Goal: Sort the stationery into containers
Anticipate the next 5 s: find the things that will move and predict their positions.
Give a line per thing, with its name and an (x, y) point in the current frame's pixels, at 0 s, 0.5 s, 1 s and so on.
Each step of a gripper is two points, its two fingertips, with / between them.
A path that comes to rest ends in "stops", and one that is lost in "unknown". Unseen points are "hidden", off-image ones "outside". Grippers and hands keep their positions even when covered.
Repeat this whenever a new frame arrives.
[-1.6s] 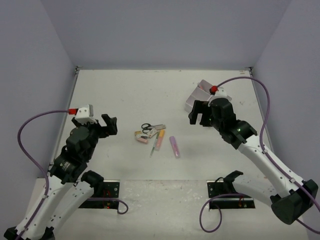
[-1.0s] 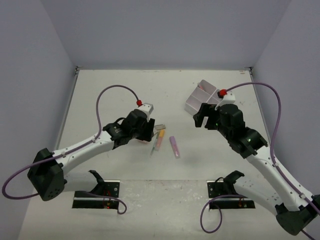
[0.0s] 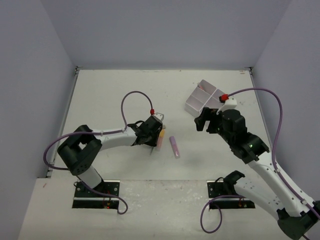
thin green pen: (154, 144) (154, 144) (154, 141) (154, 133) (159, 139) (162, 139) (187, 114) hidden hidden hidden hidden
purple highlighter: (174, 147) (179, 150) (182, 152) stops
robot's left gripper: (152, 141)/(156, 143) (155, 142)/(157, 143) (152, 143)/(153, 144) (153, 130)/(154, 130) (160, 138)/(161, 138) (163, 139)/(163, 139) (155, 121)/(167, 133) (129, 128)/(144, 138) (132, 133)/(147, 143) (133, 133)/(149, 142) (152, 139)/(165, 146)
robot's right gripper: (196, 119)/(212, 119) (195, 119)/(211, 118) (195, 119)/(212, 118) (189, 123)/(205, 118) (172, 124)/(179, 117) (162, 131)/(164, 129) (180, 102)/(181, 102) (222, 67)/(223, 67) (211, 70)/(212, 70) (196, 76)/(213, 77) (196, 88)/(215, 87)

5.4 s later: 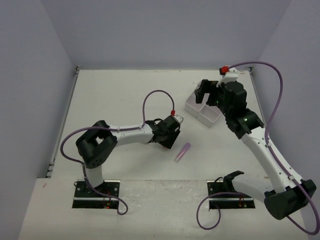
orange highlighter: hidden hidden (158, 129) (158, 129) hidden hidden hidden (197, 96) (197, 96) (197, 96) hidden
purple highlighter: (182, 152) (182, 152) (182, 152) (182, 152) (182, 152) (182, 152) (182, 152) (182, 152) hidden hidden (165, 123)
robot's left gripper: (163, 141)/(170, 146) (160, 146)/(161, 147) (157, 131)/(159, 132) (154, 127)/(163, 134) (133, 119)/(151, 128) (119, 127)/(136, 137) (122, 128)/(139, 137) (159, 137)/(174, 147) (176, 152)/(184, 159) (169, 153)/(170, 154) (161, 127)/(163, 128)
robot's right gripper: (196, 91)/(215, 91) (190, 94)/(207, 93) (159, 120)/(166, 117) (155, 120)/(157, 119) (200, 85)/(203, 85) (204, 80)/(207, 80) (196, 83)/(207, 83) (202, 83)/(223, 86) (203, 99)/(223, 101) (202, 100)/(221, 101) (164, 118)/(175, 115)

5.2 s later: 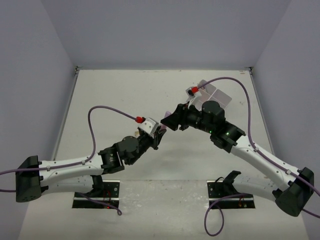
purple highlighter: (165, 123) hidden hidden hidden hidden (200, 97) stops
small pink stapler: hidden hidden hidden (142, 140) hidden hidden hidden (142, 140) (141, 141) (144, 143) (150, 143)
robot's left gripper: (163, 127)/(165, 129) (150, 117)/(169, 125) (132, 128)/(151, 132) (133, 132)/(152, 137) (134, 133)/(151, 138) (132, 135)/(149, 137) (136, 142)/(148, 132) (136, 139)/(141, 133) (139, 140)/(142, 137) (148, 135)/(153, 135) (159, 138)/(162, 142)
robot's right gripper: (161, 121)/(167, 118) (179, 101)/(182, 101) (207, 83)/(210, 83) (200, 85)/(210, 87) (194, 82)/(212, 85) (185, 88)/(203, 88) (185, 87)/(204, 86) (184, 89)/(202, 88) (183, 89)/(201, 88) (168, 100)/(180, 97) (159, 132)/(168, 127)

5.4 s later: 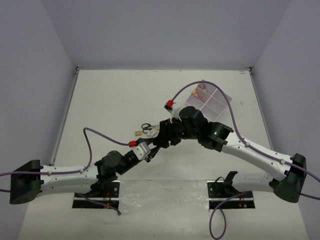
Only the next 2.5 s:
small pink stapler: (154, 143) (171, 127) (182, 116) hidden (197, 108) hidden
robot's left gripper: (161, 137)/(164, 141) (157, 130)/(168, 145) (153, 130)/(168, 143) (158, 140)/(170, 154) (153, 138)/(166, 151) (142, 135)/(158, 142)
robot's right gripper: (154, 143)/(161, 139) (158, 141)/(162, 139) (189, 103)/(194, 102) (192, 99)/(196, 96) (189, 104)/(194, 99) (179, 101)/(186, 94)

